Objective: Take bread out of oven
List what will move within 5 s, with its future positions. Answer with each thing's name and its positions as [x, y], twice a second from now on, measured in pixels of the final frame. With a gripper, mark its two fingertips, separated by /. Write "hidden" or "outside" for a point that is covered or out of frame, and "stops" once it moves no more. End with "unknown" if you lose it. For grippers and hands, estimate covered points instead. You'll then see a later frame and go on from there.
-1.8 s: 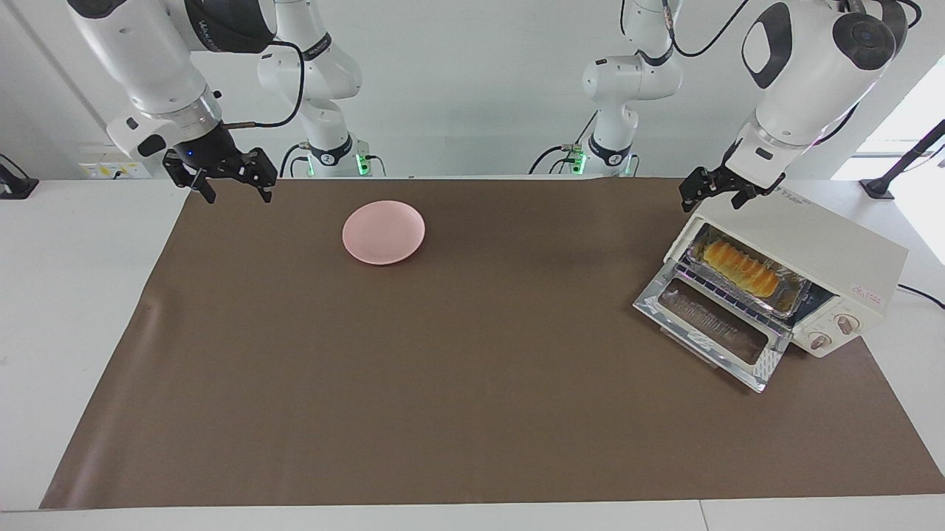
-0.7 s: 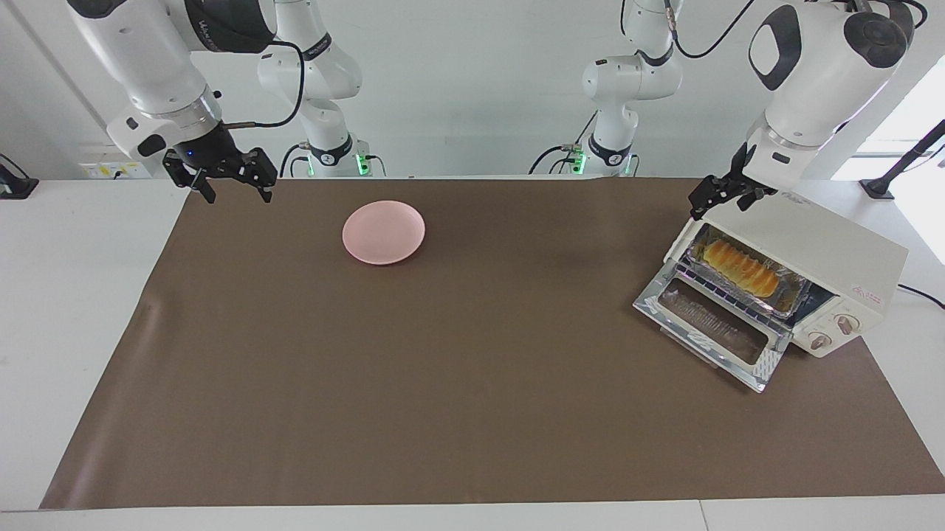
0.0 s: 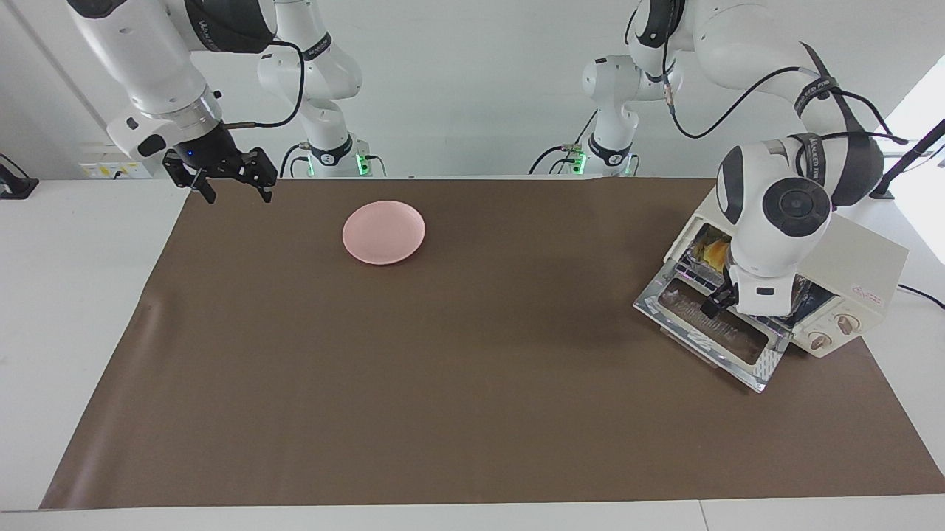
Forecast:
foil tray: [743, 271] [743, 271] [743, 271] [742, 274] [722, 318] [596, 317] [550, 302] [515, 291] stops
yellow ridged bread: [740, 268] [740, 268] [740, 268] [739, 271] [714, 315] [590, 317] [548, 303] [517, 292] stops
robot's left gripper: [717, 312]/[752, 283] [712, 317]/[742, 287] [707, 315]/[734, 285] [710, 308]/[719, 298] [681, 329]/[682, 328] [557, 319]/[558, 319] [485, 291]/[486, 291] [478, 287]/[489, 287] [544, 278]/[588, 271] [667, 215]/[712, 204] [664, 193]/[710, 182]
robot's right gripper: [215, 199]/[267, 198] [215, 199]/[267, 198] [215, 199]/[267, 198] [215, 199]/[267, 198] [215, 199]/[267, 198] [215, 199]/[267, 198] [215, 199]/[267, 198] [215, 199]/[267, 198] [213, 199]/[265, 199] [238, 213]/[290, 211] [353, 281]/[397, 280]

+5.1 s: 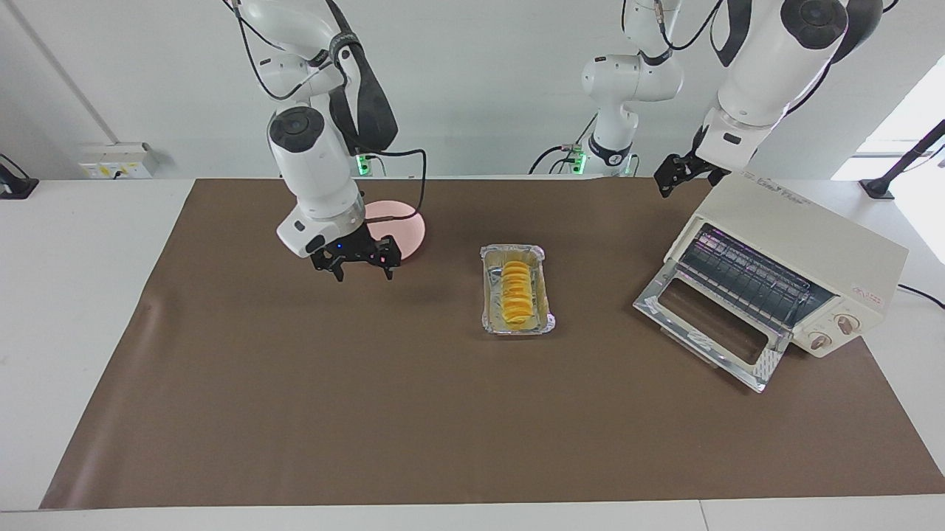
foil tray: [515, 291] [515, 291] [515, 291] [515, 291] [515, 293] [454, 309] [354, 307] [360, 302] stops
yellow ridged bread: [517, 292] [517, 292] [517, 292] [517, 292] [517, 296] [459, 315] [364, 312] [369, 306] stops
robot's left gripper: [663, 192]/[708, 183] [680, 195]/[724, 187] stops
robot's right gripper: [375, 285]/[418, 284] [444, 293]/[485, 296] [468, 293]/[507, 300] [464, 292]/[499, 299] [485, 295]/[490, 297] [423, 307]/[424, 307] [317, 311]/[318, 311] [337, 308]/[338, 308] [335, 307]/[337, 307] [318, 305]/[347, 301] [338, 300]/[375, 299]

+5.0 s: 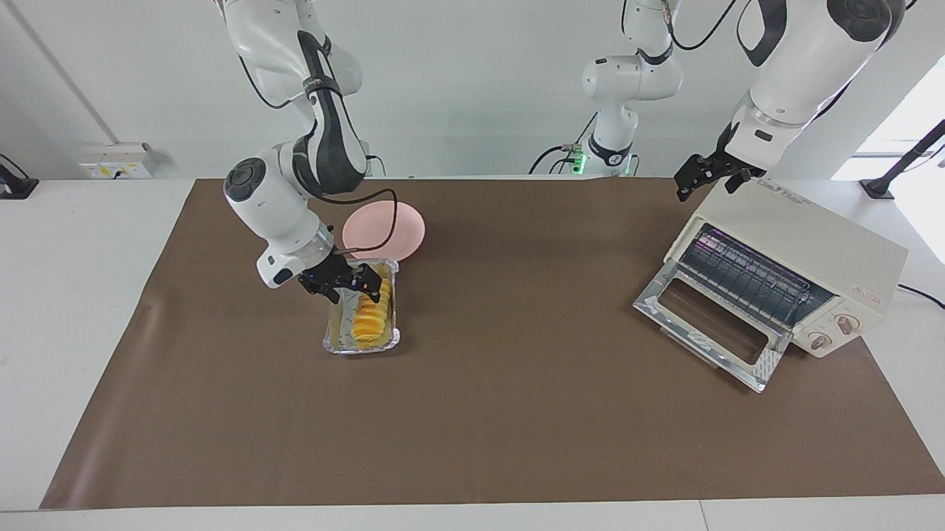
yellow ridged bread: [372, 310] [372, 310] [373, 309] [374, 307] [354, 271] [370, 216] [377, 212] [383, 225] stops
robot's right gripper: [337, 300]/[375, 299] [346, 310]/[380, 311] [362, 308]/[385, 310] [367, 310]/[371, 310] [347, 272]/[350, 272] [366, 214]/[368, 214] [374, 216]/[377, 216] [381, 231]/[384, 231] [376, 231]/[393, 231] [350, 225]/[387, 226] [290, 206]/[333, 208]

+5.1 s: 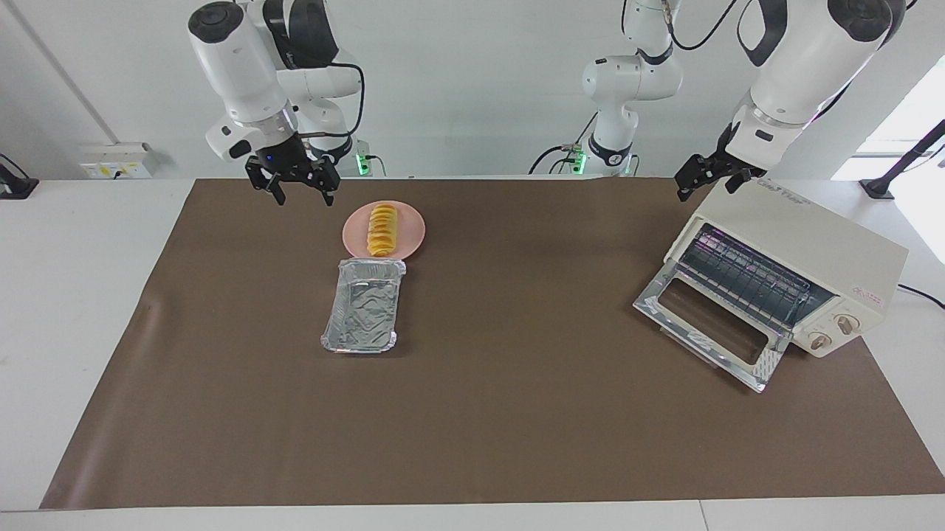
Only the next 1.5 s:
robot's right gripper: [284, 202]/[328, 203] [233, 191]/[284, 193] [220, 199]/[273, 201] [220, 197]/[273, 200]

